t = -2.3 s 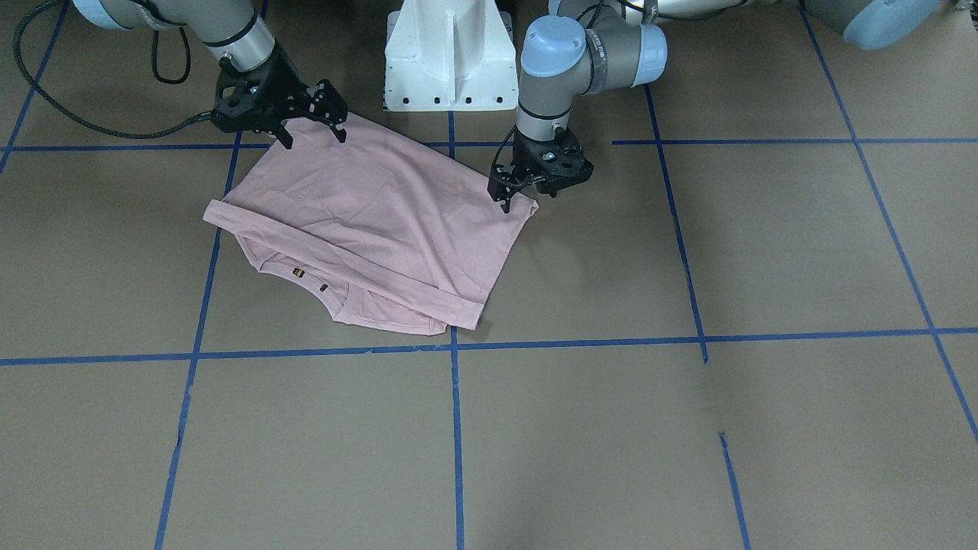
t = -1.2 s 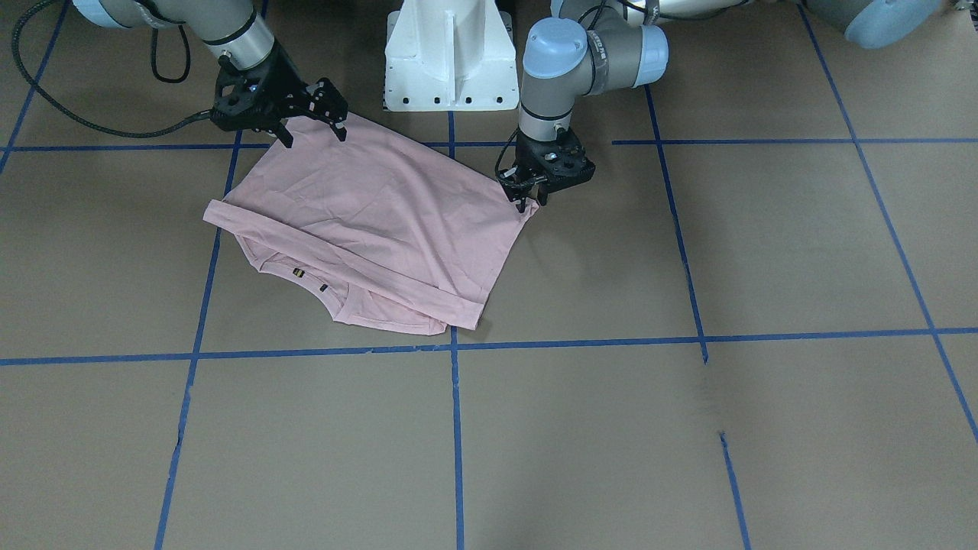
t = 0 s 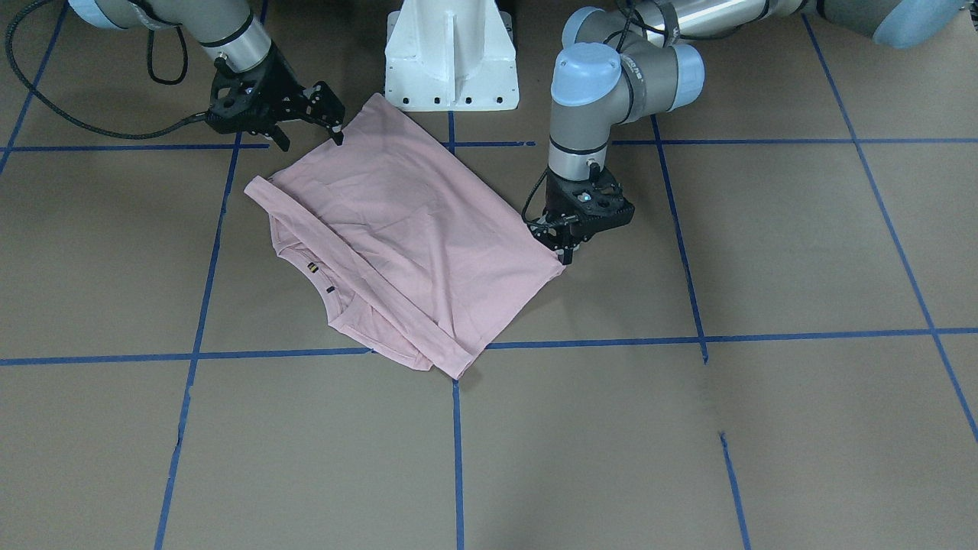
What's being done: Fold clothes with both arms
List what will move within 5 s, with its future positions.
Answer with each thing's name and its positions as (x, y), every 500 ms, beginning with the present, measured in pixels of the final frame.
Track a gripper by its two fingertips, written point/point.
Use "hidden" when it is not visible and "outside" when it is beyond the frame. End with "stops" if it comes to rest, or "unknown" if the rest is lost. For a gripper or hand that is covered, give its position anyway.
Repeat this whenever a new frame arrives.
pink shirt: (402, 240) (425, 272) (442, 299) (449, 314) (454, 327) stops
robot's left gripper: (562, 259)/(562, 259) (576, 336)/(575, 336) (565, 411)/(564, 411) (555, 456)/(555, 456) (565, 442)/(540, 445) (607, 332)/(559, 338) (590, 220)/(550, 237) (565, 172)/(530, 196) (560, 175)/(527, 198) (553, 182)/(530, 198) (541, 190)/(540, 190)
robot's right gripper: (340, 143)/(291, 149) (336, 147)/(287, 152) (332, 151)/(282, 156) (329, 154)/(279, 159) (330, 160)/(279, 165) (331, 165)/(280, 169) stops

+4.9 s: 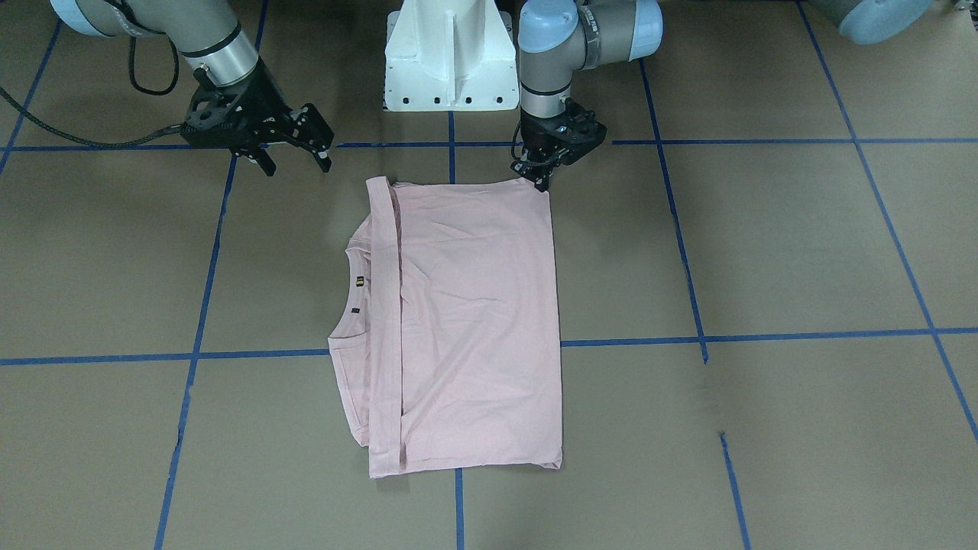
robot's left gripper: (541, 190)/(540, 190) (540, 186)/(540, 187) (539, 183)/(539, 183) (541, 185)/(540, 185) (540, 185)/(540, 186) (541, 185)/(540, 186) (541, 185)/(540, 186) (541, 186)/(540, 186) (541, 186)/(540, 187) (541, 186)/(540, 186) (536, 171)/(535, 171)
robot's right gripper: (327, 171)/(276, 175) (327, 171)/(276, 175) (348, 192)/(300, 188) (385, 220)/(342, 201) (395, 209)/(354, 188) (405, 208)/(365, 186) (403, 213)/(366, 193) (396, 213)/(371, 199) (390, 210)/(380, 205) (392, 208)/(390, 207) (394, 199)/(392, 198)

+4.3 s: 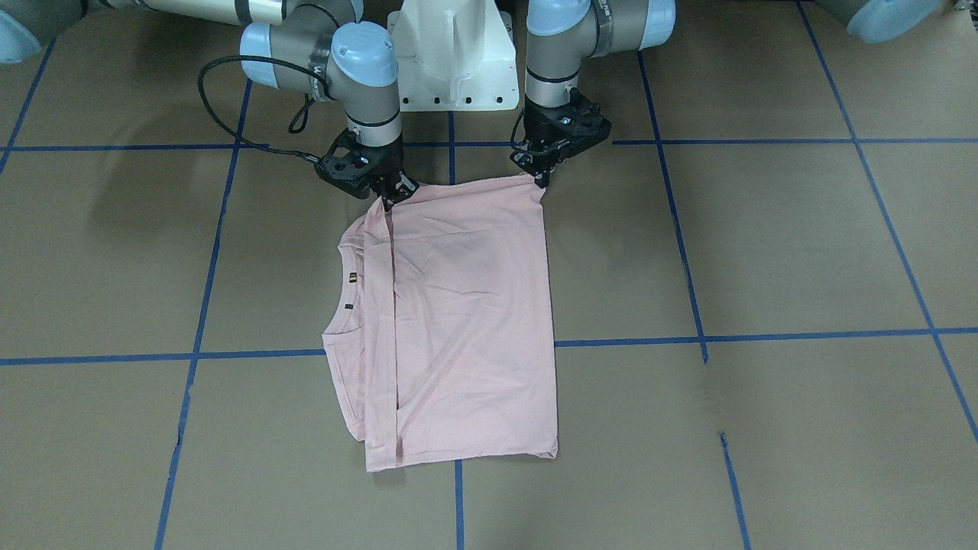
pink shirt: (448, 322) (448, 314) (448, 303) (447, 253) (446, 247) (445, 267) (444, 293) (434, 322) (428, 335) stops
robot's left gripper: (541, 187)/(541, 187) (537, 180)/(537, 181) (536, 158)/(535, 158) (528, 108)/(527, 108) (533, 121)/(532, 121) (535, 169)/(534, 169) (546, 212)/(546, 213) (572, 329)/(562, 334) (623, 352)/(575, 373) (647, 360)/(595, 377) (706, 359)/(651, 372)
robot's right gripper: (388, 209)/(386, 208) (396, 203)/(394, 202) (392, 186)/(390, 185) (393, 134)/(391, 134) (385, 156)/(383, 155) (382, 187)/(380, 186) (388, 258)/(386, 257) (382, 367)/(379, 365) (375, 418)/(339, 395) (349, 456)/(294, 430) (366, 402)/(307, 384)

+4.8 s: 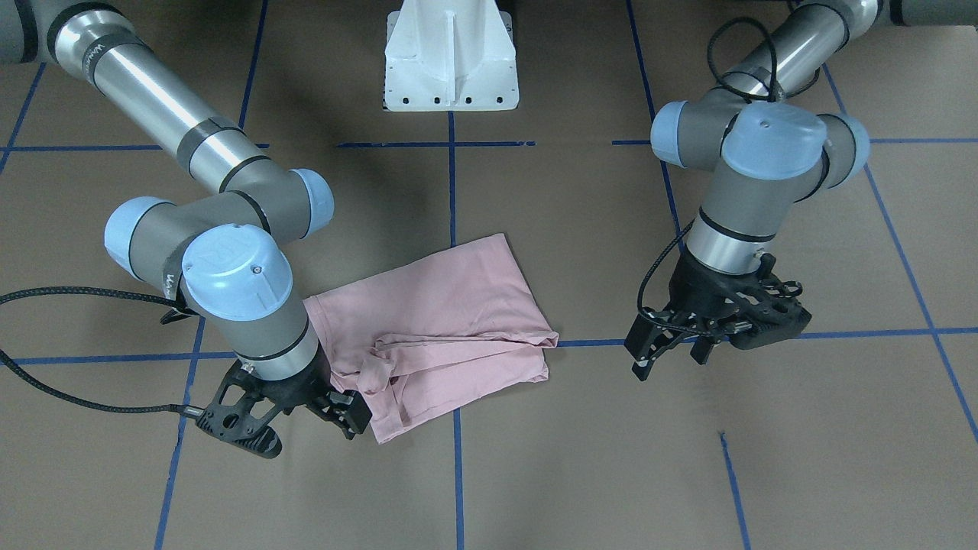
robot's left gripper: (692, 362)/(638, 376) (707, 346)/(652, 356) (708, 338)/(653, 347) (709, 337)/(654, 347) (712, 337)/(659, 347) (713, 336)/(659, 347) (713, 337)/(659, 346) (762, 313)/(704, 312) (937, 294)/(868, 285) outside outside
robot's right gripper: (352, 433)/(295, 411) (386, 362)/(322, 352) (399, 326)/(338, 332) (401, 320)/(344, 329) (386, 341)/(329, 350) (358, 403)/(296, 414) (262, 462)/(185, 477) (10, 426)/outside outside outside outside

